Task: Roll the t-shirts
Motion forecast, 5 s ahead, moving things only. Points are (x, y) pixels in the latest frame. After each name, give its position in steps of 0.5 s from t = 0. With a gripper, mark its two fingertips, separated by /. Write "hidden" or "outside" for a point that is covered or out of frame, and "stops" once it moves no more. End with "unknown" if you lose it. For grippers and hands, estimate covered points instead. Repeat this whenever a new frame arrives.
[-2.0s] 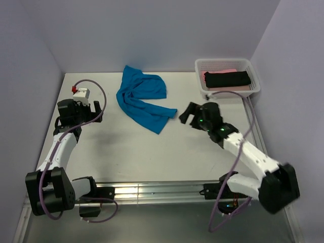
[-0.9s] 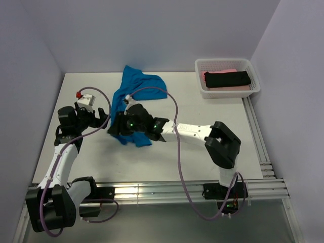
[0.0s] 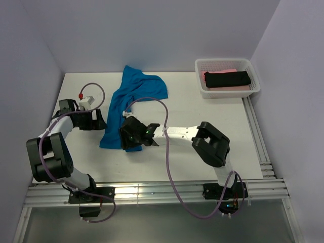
blue t-shirt: (131, 108) (131, 108) (129, 108) (121, 112) (111, 115) stops
robot's left gripper: (95, 127)/(107, 127) (104, 131)/(114, 131) (106, 129)/(106, 129) (78, 118)/(78, 118) (63, 113)/(63, 113) (60, 109)/(60, 109) (60, 110)/(60, 110) (62, 112)/(62, 112) (65, 104)/(65, 104) (58, 108)/(68, 108) (74, 120)/(85, 122)
robot's right gripper: (122, 146)/(130, 144) (126, 147)/(134, 144) (138, 146)/(138, 146) (101, 170)/(103, 168) (139, 122)/(146, 122) (155, 106)/(162, 107) (161, 101)/(169, 102) (165, 116)/(165, 116) (155, 88)/(163, 89) (158, 111)/(165, 112) (154, 97)/(159, 100)

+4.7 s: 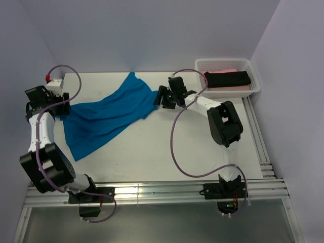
robot's left gripper: (58, 107)/(70, 108) (78, 122)/(88, 124) (93, 120)/(102, 124) (115, 113)/(124, 120) (132, 111)/(141, 120) (140, 115)/(140, 115) (140, 119)/(140, 119) (141, 122)/(141, 122) (141, 123)/(141, 123) (141, 122)/(141, 122) (139, 121)/(141, 122)
robot's right gripper: (154, 104)/(163, 107) (158, 99)/(158, 99) (148, 116)/(148, 116) (142, 107)/(142, 107) (139, 108)/(139, 108) (138, 107)/(138, 107) (155, 112)/(158, 114) (148, 115)/(152, 116) (143, 116)/(146, 115) (145, 119)/(148, 118) (149, 122)/(149, 122)

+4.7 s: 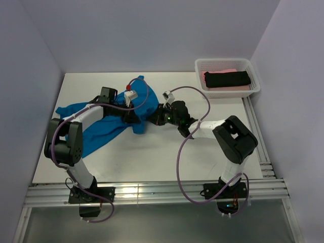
blue t-shirt: (109, 116) (113, 118) (117, 118) (123, 115) (149, 107) (159, 107) (158, 108) (158, 108) (158, 108) (156, 104) (153, 100)
robot's left gripper: (141, 122)/(141, 122) (131, 114)/(139, 123) (90, 124)/(104, 131) (76, 131)/(91, 133) (108, 105)/(121, 110) (103, 113)/(116, 118) (99, 122)/(111, 125) (104, 126)/(113, 127) (110, 129)/(114, 130) (110, 128)/(110, 128) (81, 91)/(81, 91)
robot's right gripper: (146, 118)/(146, 118) (157, 129)/(157, 129) (174, 123)/(174, 123) (185, 116)/(185, 116) (203, 116)/(203, 116) (206, 116)/(206, 116) (205, 119)/(205, 119) (203, 119)/(203, 119) (203, 118)/(203, 118) (202, 118)/(202, 118) (211, 80)/(211, 80)

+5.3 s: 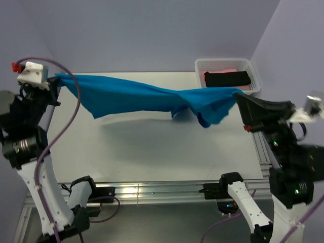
blue t-shirt: (151, 99) (148, 134) (143, 105) (140, 79) (154, 128) (146, 123) (137, 115) (132, 106) (131, 108) (151, 140) (147, 151)
robot's left gripper: (57, 77)/(57, 77) (42, 68)/(42, 68) (49, 60)/(49, 60) (31, 61)/(31, 61) (25, 64)/(25, 64) (55, 69)/(55, 69) (73, 88)/(73, 88) (74, 88)/(74, 88) (51, 76)/(51, 76) (40, 97)/(40, 97) (28, 81)/(28, 81)
robot's right gripper: (237, 89)/(237, 89) (245, 80)/(245, 80) (213, 41)/(213, 41) (239, 56)/(239, 56) (267, 78)/(267, 78) (204, 41)/(204, 41) (176, 56)/(176, 56) (174, 60)/(174, 60) (191, 71)/(191, 71) (234, 126)/(234, 126) (245, 96)/(245, 96)

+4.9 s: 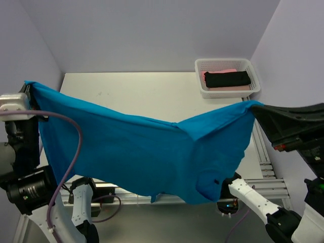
blue t-shirt: (146, 150) (154, 152) (158, 154) (144, 157) (136, 151) (136, 147) (130, 132) (129, 129) stops
robot's left gripper: (27, 82)/(27, 82) (20, 89)/(20, 89) (6, 107)/(6, 107) (42, 94)/(42, 94) (70, 112)/(70, 112) (77, 111)/(77, 111) (69, 96)/(80, 93) (59, 95)/(76, 92) (55, 128)/(73, 125) (59, 139)/(78, 137) (60, 145)/(78, 142)
robot's right gripper: (250, 99)/(250, 99) (252, 105)/(252, 105) (296, 146)/(296, 146) (216, 77)/(216, 77) (174, 85)/(174, 85) (165, 83)/(165, 83) (157, 52)/(164, 58) (159, 71)/(167, 77) (167, 133)/(173, 133) (167, 170)/(174, 169) (164, 184)/(171, 182)

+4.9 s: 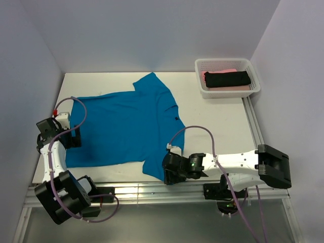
blue t-shirt: (129, 129) (129, 129) (129, 129) (129, 129) (128, 129) (128, 128) (127, 127) (125, 125) (125, 123) (125, 122) (125, 120)
robot's left gripper: (61, 144)/(79, 142) (58, 146)/(76, 144) (59, 147)/(76, 145) (62, 156)/(74, 155) (63, 165)/(70, 164) (67, 166)/(67, 166) (61, 159)/(61, 159) (64, 156)/(64, 156) (65, 155)/(65, 155) (64, 154)/(64, 154) (60, 152)/(60, 152)
robot's right gripper: (165, 183)/(172, 181) (169, 183)/(176, 182) (171, 181)/(171, 181) (172, 180)/(172, 180) (171, 180)/(171, 180) (169, 178)/(169, 178) (171, 160)/(171, 160) (166, 143)/(166, 143) (168, 135)/(168, 135) (169, 130)/(169, 130) (170, 129)/(170, 129)

